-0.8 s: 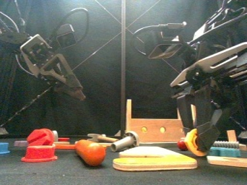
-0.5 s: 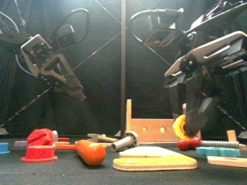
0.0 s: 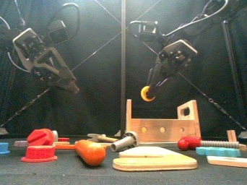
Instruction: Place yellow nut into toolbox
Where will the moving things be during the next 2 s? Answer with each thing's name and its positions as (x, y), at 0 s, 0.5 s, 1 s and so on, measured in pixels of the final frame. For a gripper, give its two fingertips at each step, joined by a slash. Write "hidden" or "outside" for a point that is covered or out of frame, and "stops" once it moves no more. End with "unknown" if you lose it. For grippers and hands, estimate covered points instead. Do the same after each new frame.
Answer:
yellow nut: (148, 94) (153, 106) (157, 116) (158, 119) hidden
left gripper: (78, 91)/(76, 92) (66, 79)/(64, 80) (59, 73)/(56, 74) stops
right gripper: (150, 98)/(147, 94) (155, 110)/(153, 107) (159, 119)/(158, 116) (161, 123)/(157, 119) (161, 124)/(156, 120)

